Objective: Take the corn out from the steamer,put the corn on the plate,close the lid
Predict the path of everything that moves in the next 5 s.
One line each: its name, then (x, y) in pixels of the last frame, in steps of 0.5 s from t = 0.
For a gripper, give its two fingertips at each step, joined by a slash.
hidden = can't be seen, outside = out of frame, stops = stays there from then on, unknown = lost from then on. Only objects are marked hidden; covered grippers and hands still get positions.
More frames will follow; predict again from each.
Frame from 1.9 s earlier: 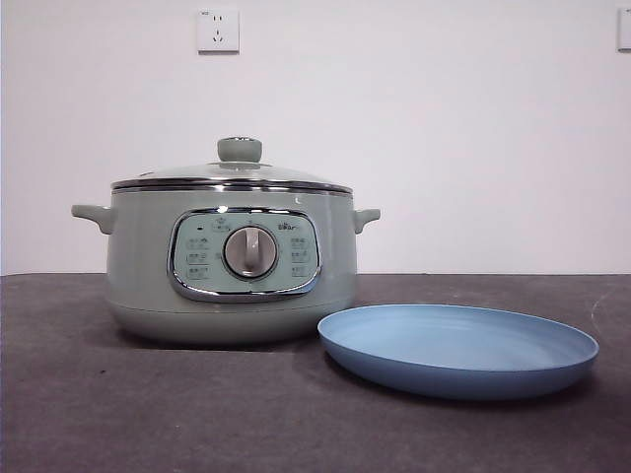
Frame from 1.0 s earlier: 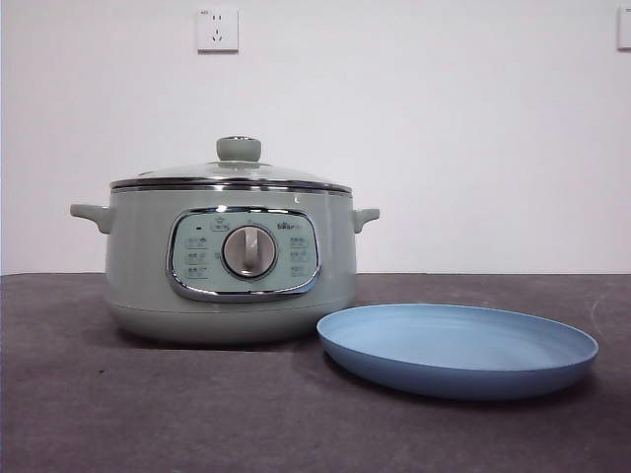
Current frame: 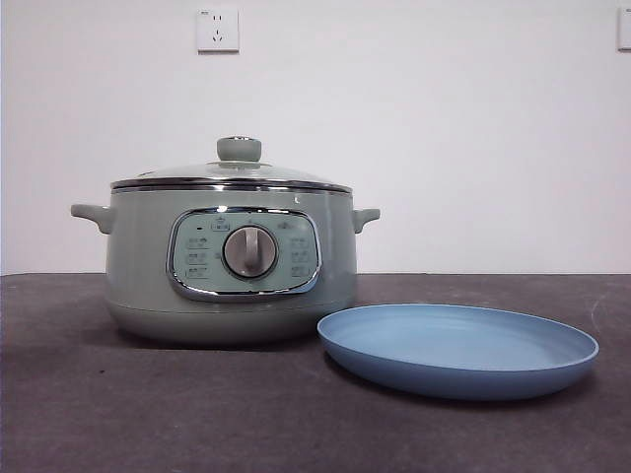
left gripper: outside outside outside outside outside (113, 24)/(170, 2) (199, 108)/(256, 83) (216, 154)/(276, 139) (211, 163)/(274, 159) (219, 161)/(268, 160) (224, 160)/(265, 160)

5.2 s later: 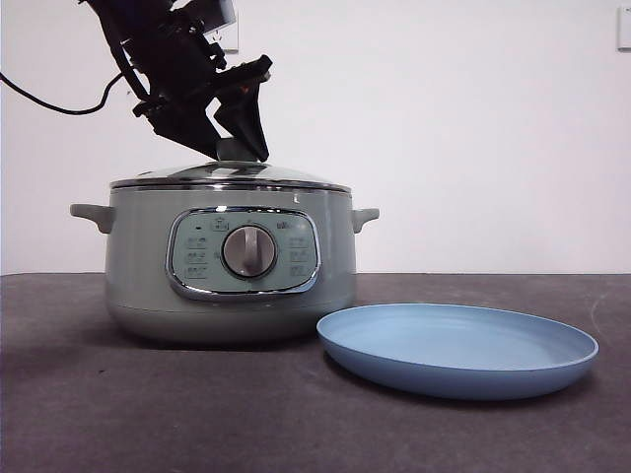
glass lid with green knob: (232, 170) (206, 119) (165, 38) hidden hidden hidden hidden hidden hidden hidden hidden
right gripper: outside outside outside outside outside (269, 9)/(344, 78) (244, 76)/(318, 126) (202, 185)/(276, 204) (189, 242)/(262, 251) (222, 253)/(249, 251) (242, 181)/(271, 177)

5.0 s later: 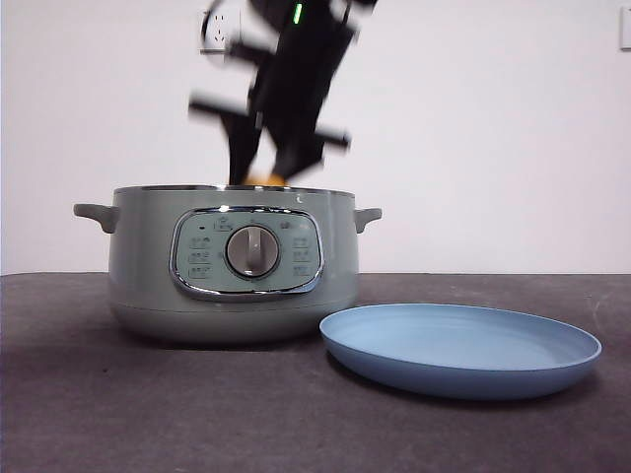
glass lid with green knob: hidden hidden hidden hidden hidden (130, 1) (192, 32) (235, 123) (238, 159) (225, 165) (227, 167)
yellow corn cob: (260, 195) (434, 34) (500, 150) (476, 294) (464, 335) stops
left gripper: outside outside outside outside outside outside outside (225, 102)/(268, 100) (228, 141)/(269, 140) (217, 152)/(258, 151) (219, 155)/(260, 154)
right gripper: (235, 192)/(263, 188) (392, 38)/(426, 23) (449, 151)/(489, 136) (426, 283)/(463, 275) (426, 249)/(478, 255) (445, 116)/(524, 149) (537, 4)/(611, 26) outside outside outside outside

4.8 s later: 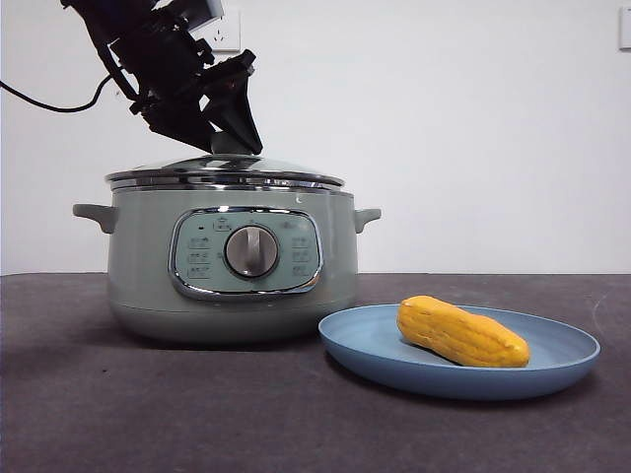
left gripper: (218, 154)/(258, 153) (222, 156)/(263, 155) (225, 158)/(266, 158) (224, 161)/(268, 160) (214, 140)/(270, 134) (194, 73)/(252, 56) (147, 19)/(204, 0) outside outside outside outside

